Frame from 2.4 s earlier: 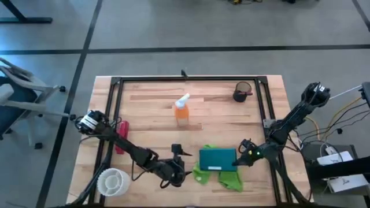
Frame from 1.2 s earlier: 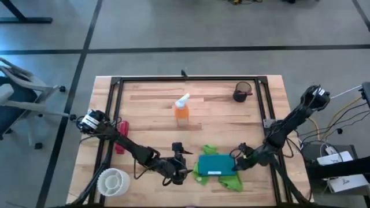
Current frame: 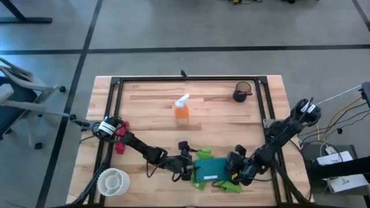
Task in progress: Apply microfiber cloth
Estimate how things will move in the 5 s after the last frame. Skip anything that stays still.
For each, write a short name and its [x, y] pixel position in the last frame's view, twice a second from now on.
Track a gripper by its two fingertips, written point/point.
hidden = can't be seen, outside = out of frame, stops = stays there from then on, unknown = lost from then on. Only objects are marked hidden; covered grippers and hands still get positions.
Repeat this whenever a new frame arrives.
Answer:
teal tablet: [212, 170] [212, 170] [211, 169] [210, 169] [207, 170] [207, 170] [208, 169] [206, 167] [206, 165] [209, 164] [214, 161]
left gripper: [199, 151]/[200, 168] [197, 151]/[198, 167] [194, 151]/[196, 166] [192, 151]/[194, 166] [191, 150]/[194, 165] [192, 150]/[194, 165] [194, 152]/[196, 166] [198, 153]/[198, 168] [201, 154]/[200, 169] stops
right gripper: [225, 172]/[227, 168] [226, 173]/[228, 170] [227, 175]/[228, 171] [226, 176]/[228, 172] [222, 177]/[225, 173] [219, 182]/[222, 178] [214, 177]/[219, 175] [210, 177]/[217, 173] [207, 174]/[213, 170] [208, 170]/[211, 167] [212, 164]/[216, 163]

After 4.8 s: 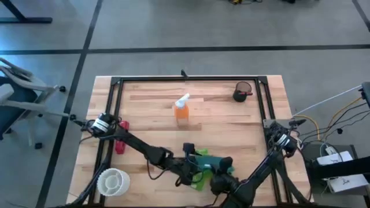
teal tablet: [213, 164] [217, 158] [214, 157] [208, 155] [193, 144] [183, 143] [184, 144] [190, 147] [195, 151] [198, 153] [199, 155]
green microfiber cloth: [209, 172] [209, 172] [209, 172] [209, 172] [208, 172] [207, 171] [206, 171] [201, 169] [196, 166] [195, 165] [199, 165]
left gripper: [203, 155]/[203, 170] [203, 154]/[202, 168] [203, 157]/[203, 163] [197, 155]/[197, 158] [180, 147]/[181, 150] [171, 148]/[172, 151] [172, 148]/[173, 151] [177, 150]/[177, 153] [181, 152]/[182, 155] [184, 154]/[185, 157] [185, 156]/[185, 159]
right gripper: [211, 167]/[214, 165] [214, 161]/[218, 159] [209, 159]/[218, 159] [211, 158]/[223, 158] [217, 170]/[228, 168] [201, 175]/[212, 170] [201, 172]/[208, 170] [196, 167]/[202, 165] [192, 162]/[196, 161] [192, 161]/[195, 159] [199, 164]/[202, 162]

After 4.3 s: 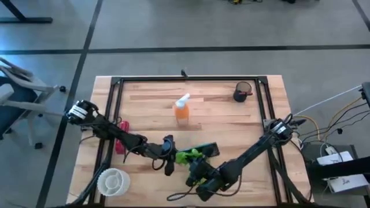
teal tablet: [198, 153] [199, 154] [199, 156] [201, 155] [202, 151] [205, 154] [207, 155] [209, 156] [201, 147] [203, 147] [202, 153]
green microfiber cloth: [194, 165] [198, 165] [202, 166] [198, 167] [194, 164] [199, 163] [201, 163] [199, 165] [200, 153] [194, 156] [195, 160]
right gripper: [190, 159]/[193, 158] [197, 163]/[199, 161] [203, 166]/[206, 164] [195, 162]/[198, 160] [187, 160]/[190, 158] [194, 161]/[197, 159] [198, 161]/[201, 160] [196, 160]/[199, 158] [198, 148]/[201, 145] [190, 151]/[193, 149] [192, 155]/[195, 153]

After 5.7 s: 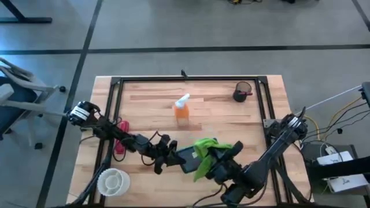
teal tablet: [200, 155] [198, 158] [203, 149] [209, 139] [212, 132] [213, 133] [211, 144] [208, 157] [206, 166] [207, 159] [207, 154]
green microfiber cloth: [209, 155] [220, 151] [217, 149] [214, 148] [209, 151] [207, 152] [212, 157] [220, 157] [225, 152] [220, 144] [215, 146]
left gripper: [184, 159]/[186, 162] [182, 161]/[183, 164] [188, 154]/[189, 157] [194, 147]/[195, 150] [195, 142]/[196, 144] [194, 143]/[195, 145] [193, 151]/[194, 154] [190, 162]/[191, 165] [188, 167]/[189, 170] [190, 161]/[191, 164] [191, 156]/[192, 159]
right gripper: [208, 151]/[210, 148] [223, 141]/[225, 139] [214, 147]/[217, 145] [206, 153]/[209, 151] [203, 157]/[206, 155] [200, 159]/[203, 158] [211, 162]/[214, 161] [220, 156]/[223, 154] [227, 148]/[230, 145] [220, 150]/[223, 148] [207, 153]/[210, 151]

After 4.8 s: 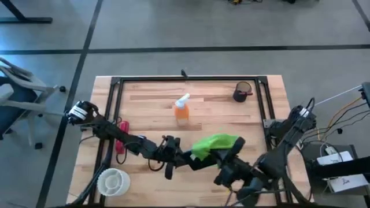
teal tablet: [208, 155] [206, 151] [206, 149] [211, 159] [208, 148] [204, 136] [202, 139] [202, 142] [200, 141] [196, 142] [196, 147]
green microfiber cloth: [215, 146] [214, 146] [214, 147] [221, 146] [221, 144] [214, 145] [197, 154] [192, 153] [202, 153] [212, 157] [220, 157]
left gripper: [191, 158]/[192, 161] [191, 155]/[191, 157] [191, 153]/[191, 156] [193, 160]/[193, 162] [192, 148]/[193, 148] [190, 135]/[191, 133] [188, 139]/[190, 136] [188, 142]/[189, 139] [186, 141]/[187, 138] [181, 143]/[182, 141] [181, 147]/[182, 145]
right gripper: [210, 152]/[213, 150] [202, 155]/[205, 153] [201, 155]/[203, 153] [223, 143]/[226, 141] [225, 144]/[227, 142] [217, 148]/[219, 146] [195, 150]/[197, 147] [188, 150]/[190, 147] [200, 151]/[202, 149] [213, 154]/[215, 152] [220, 155]/[222, 153]

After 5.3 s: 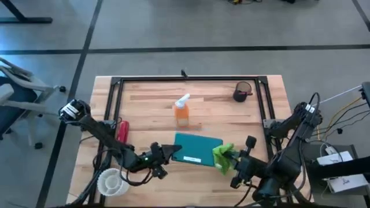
teal tablet: [197, 150] [198, 150] [198, 150] [198, 150] [199, 155] [199, 160] [199, 159] [199, 158] [200, 159] [199, 165] [197, 176]
green microfiber cloth: [224, 157] [210, 153] [210, 150] [216, 152] [209, 156] [199, 155] [206, 153] [218, 157] [231, 168] [232, 169] [230, 165]
left gripper: [182, 149]/[182, 147] [183, 150]/[184, 148] [183, 150]/[184, 147] [183, 149]/[184, 147] [185, 154]/[185, 152] [186, 161]/[187, 159] [187, 159]/[187, 156] [187, 157]/[187, 155] [186, 157]/[187, 155] [186, 162]/[186, 160] [184, 170]/[183, 172]
right gripper: [223, 155]/[225, 153] [198, 152]/[200, 149] [196, 147]/[199, 145] [210, 147]/[213, 145] [204, 150]/[206, 148] [189, 151]/[191, 149] [199, 152]/[202, 150] [214, 158]/[217, 156] [231, 166]/[233, 164] [233, 164]/[236, 161] [223, 162]/[228, 158]

